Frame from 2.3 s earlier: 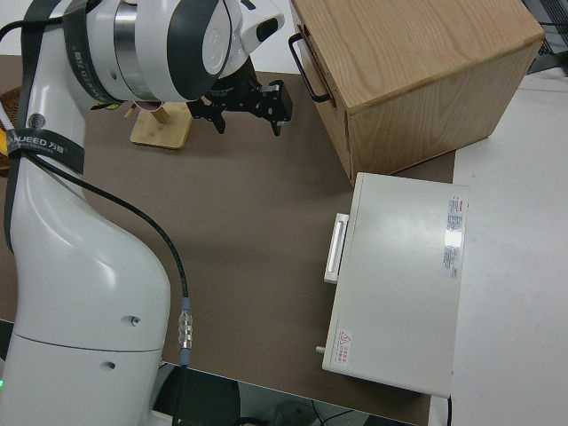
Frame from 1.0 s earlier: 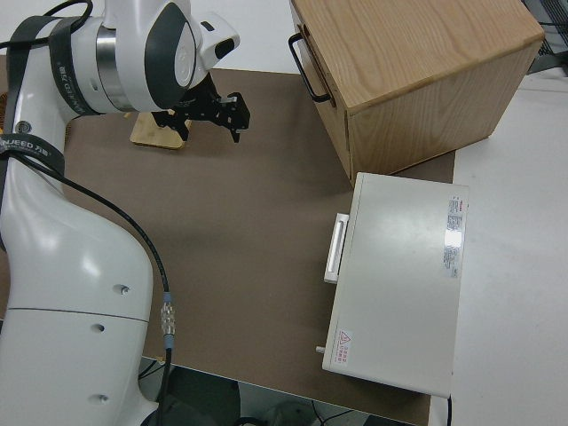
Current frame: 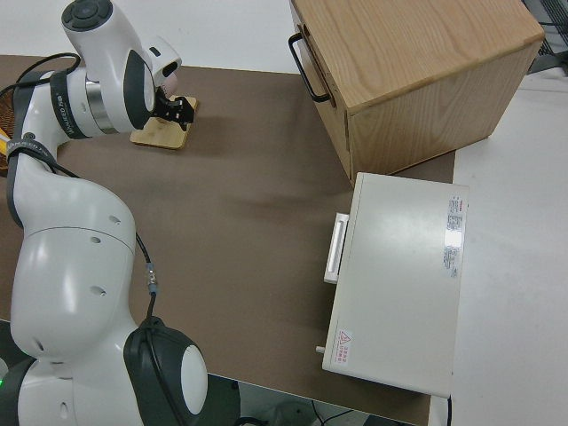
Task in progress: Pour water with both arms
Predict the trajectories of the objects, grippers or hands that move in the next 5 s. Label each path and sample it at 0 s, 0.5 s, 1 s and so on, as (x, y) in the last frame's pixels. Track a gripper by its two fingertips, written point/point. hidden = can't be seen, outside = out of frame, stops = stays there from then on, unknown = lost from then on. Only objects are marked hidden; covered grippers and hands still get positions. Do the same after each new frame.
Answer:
pink mug: (157, 91) (157, 91) (157, 91) (157, 91) (158, 90) (159, 90) (169, 88) (187, 95) (175, 139) (154, 176) (95, 183)
robot's right gripper: (184, 127)/(145, 126) (186, 113)/(150, 117) (184, 95)/(151, 101) (176, 88)/(160, 91) (170, 88)/(166, 89) (170, 88)/(168, 89) (174, 87)/(172, 87) (205, 88)/(204, 89) (216, 140)/(214, 141) (159, 182)/(157, 182) (94, 200)/(93, 199)

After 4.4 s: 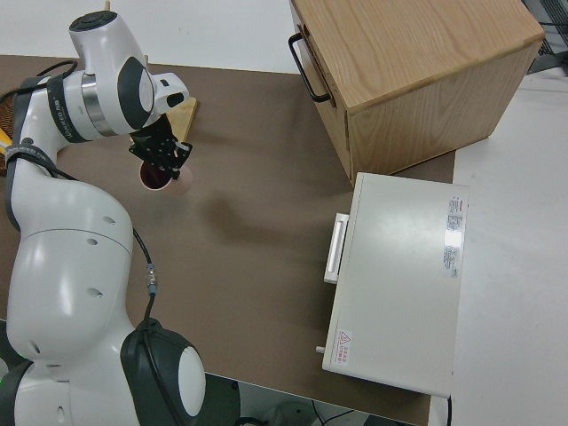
pink mug: (166, 175) (107, 182) (71, 189) (71, 194) stops
robot's left gripper: outside outside outside outside outside outside outside outside (17, 198)/outside (26, 214)/(7, 210) (40, 228)/(20, 223)
robot's right gripper: (176, 177)/(174, 176) (104, 197)/(102, 196) (73, 206)/(71, 205) (73, 211)/(72, 210) (77, 211)/(69, 204) (77, 200)/(50, 180) (83, 173)/(51, 152) (134, 157)/(96, 143) (220, 143)/(173, 136) (264, 148)/(213, 147) (263, 152)/(212, 152)

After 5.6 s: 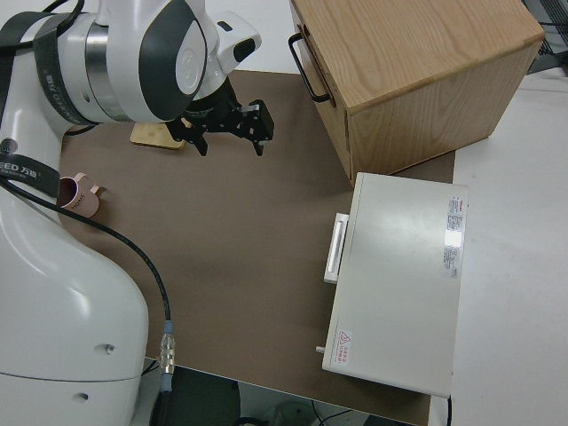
robot's left gripper: (46, 237)/(27, 233) (48, 238)/(29, 233) (46, 235)/(27, 230) (47, 238)/(28, 233) (42, 236)/(23, 231) (40, 234)/(21, 229) (38, 234)/(19, 229) (38, 233)/(18, 228) stops

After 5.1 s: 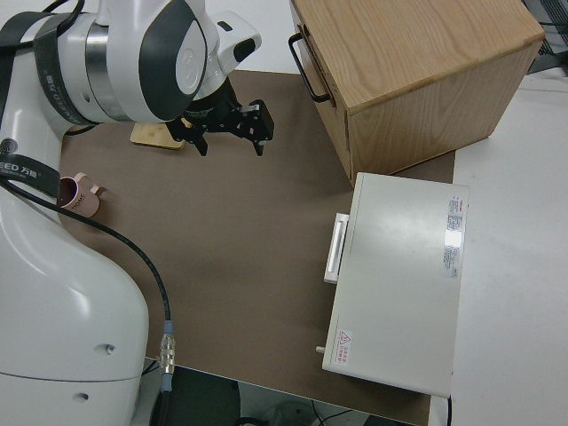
robot's left gripper: (40, 232)/(20, 227) (47, 231)/(27, 227) (27, 213)/(6, 212) outside outside outside outside outside outside outside outside

